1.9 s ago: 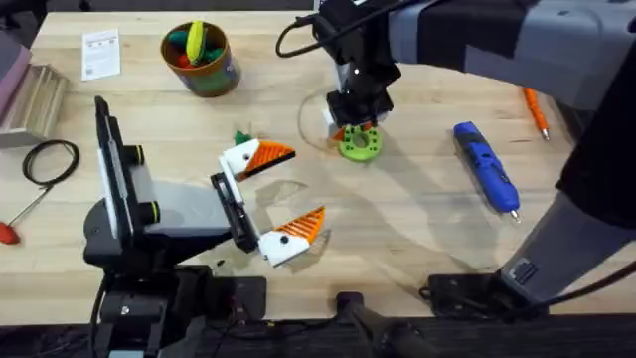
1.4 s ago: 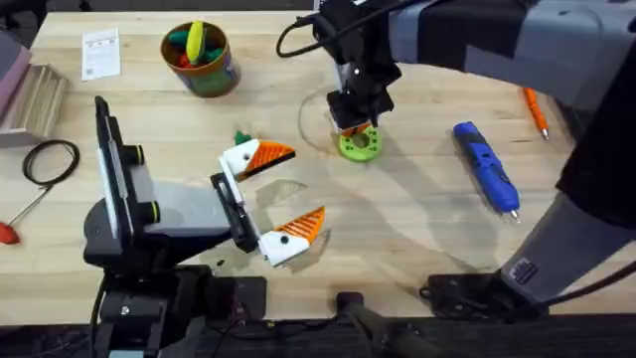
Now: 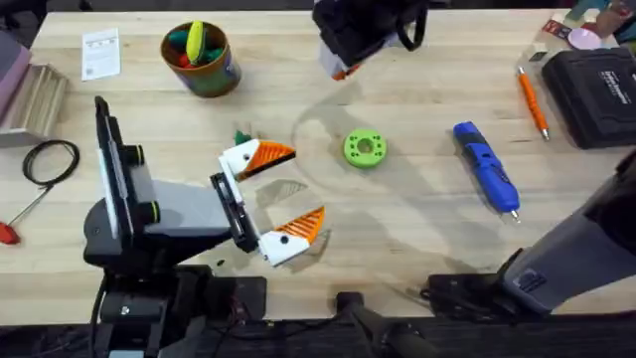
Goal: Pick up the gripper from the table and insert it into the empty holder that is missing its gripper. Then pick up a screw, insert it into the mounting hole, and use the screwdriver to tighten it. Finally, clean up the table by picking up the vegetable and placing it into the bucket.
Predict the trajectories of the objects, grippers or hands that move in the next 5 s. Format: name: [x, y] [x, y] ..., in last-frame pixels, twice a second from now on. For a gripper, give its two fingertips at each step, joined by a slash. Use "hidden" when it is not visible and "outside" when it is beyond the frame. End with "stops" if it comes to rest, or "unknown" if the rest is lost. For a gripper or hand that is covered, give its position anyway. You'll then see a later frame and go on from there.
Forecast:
robot's right gripper: [342, 70]/[342, 70] [282, 102]/[282, 102] [245, 130]/[245, 130] [246, 147]/[246, 147] [245, 149]/[245, 149] [244, 149]/[244, 149] [245, 153]/[245, 153] [247, 155]/[247, 155] [244, 179]/[254, 124] [253, 174]/[270, 118] [251, 152]/[279, 99]

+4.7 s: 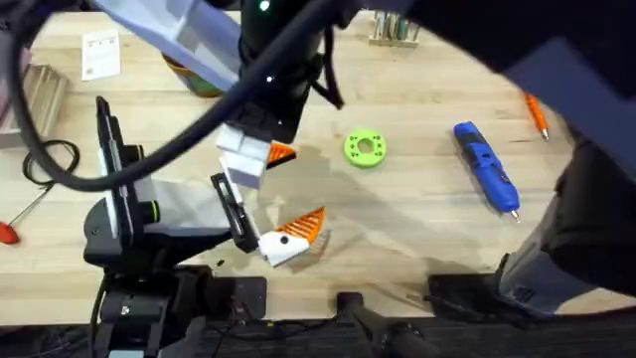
small black screw: hidden hidden hidden hidden [251, 165] [259, 184] stops
robot's left gripper: [298, 157]/[326, 208] [298, 157]/[326, 208] [298, 157]/[326, 208] [298, 157]/[326, 208] [306, 171]/[317, 192] [311, 181]/[311, 181] stops
robot's right gripper: [254, 165]/[274, 109] [263, 149]/[295, 102] [329, 109]/[374, 87] [369, 96]/[417, 82] [383, 95]/[431, 84] [434, 93]/[489, 91] [464, 111]/[519, 111] [473, 122]/[526, 126] [465, 146]/[511, 140] [461, 155]/[502, 146] [465, 155]/[505, 148]

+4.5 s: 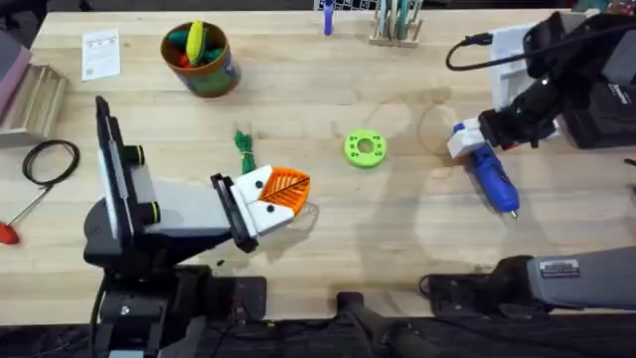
blue electric screwdriver: [487, 169] [487, 169] [487, 169] [487, 167] [486, 150] [463, 93] [396, 28] [326, 9] [289, 25] [273, 49] [243, 63]
robot's right gripper: [461, 155]/[502, 146] [465, 155]/[505, 148] [461, 158]/[499, 152] [478, 154]/[479, 154] [477, 154]/[477, 154] [468, 80]/[468, 80] outside outside outside [221, 15]/[221, 15] [206, 51]/[206, 51]

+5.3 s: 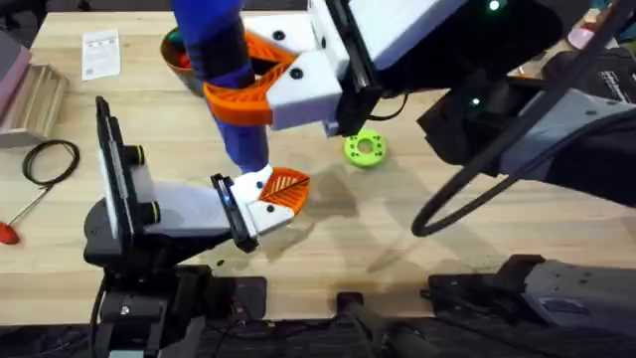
blue electric screwdriver: [226, 72] [228, 85] [230, 80] [231, 88] [223, 101] [226, 109] [226, 108] [227, 107] [227, 105] stops
robot's right gripper: [199, 75]/[199, 75] [202, 93]/[202, 93] [199, 89]/[199, 89] [207, 104]/[207, 104] [199, 119]/[199, 119] [204, 130]/[204, 130] [201, 123]/[201, 123] [205, 127]/[205, 127] [209, 116]/[209, 116] [207, 121]/[207, 121] [206, 122]/[206, 122]

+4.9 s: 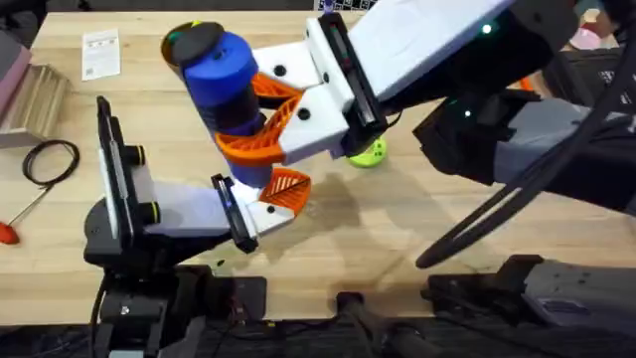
blue electric screwdriver: [229, 101] [228, 103] [228, 103] [228, 104] [228, 101] [226, 105] [225, 108] [225, 108] [218, 67] [336, 53] [390, 75]
robot's right gripper: [206, 122]/[206, 122] [207, 124]/[207, 124] [207, 124]/[207, 124] [206, 125]/[206, 125] [205, 122]/[205, 122] [205, 125]/[205, 125] [204, 128]/[204, 128] [202, 127]/[202, 127] [179, 84]/[179, 84] outside [418, 87]/[418, 87]

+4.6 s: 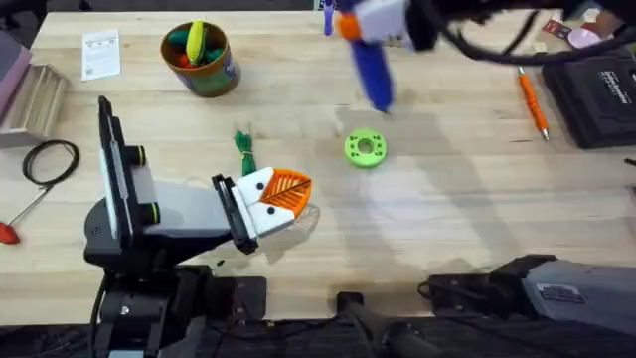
small black screw: [260, 186] [260, 186] [260, 186] [253, 169] [228, 152] hidden hidden hidden hidden hidden hidden
blue electric screwdriver: [366, 52] [396, 81] [425, 110] [438, 120] stops
robot's left gripper: [313, 184]/[313, 184] [312, 183]/[312, 183] [312, 183]/[312, 183] [300, 159]/[326, 210] [283, 143]/[318, 184] [228, 118]/[281, 143] [218, 110]/[269, 117] [197, 130]/[248, 117] [232, 150]/[275, 138] [230, 159]/[269, 149] [252, 153]/[252, 153]
robot's right gripper: [345, 20]/[345, 20] [422, 96]/[422, 96] [422, 123]/[427, 110] [411, 102]/[436, 71] [428, 46]/[476, 40] [439, 90]/[487, 93] [426, 126]/[472, 129] stops

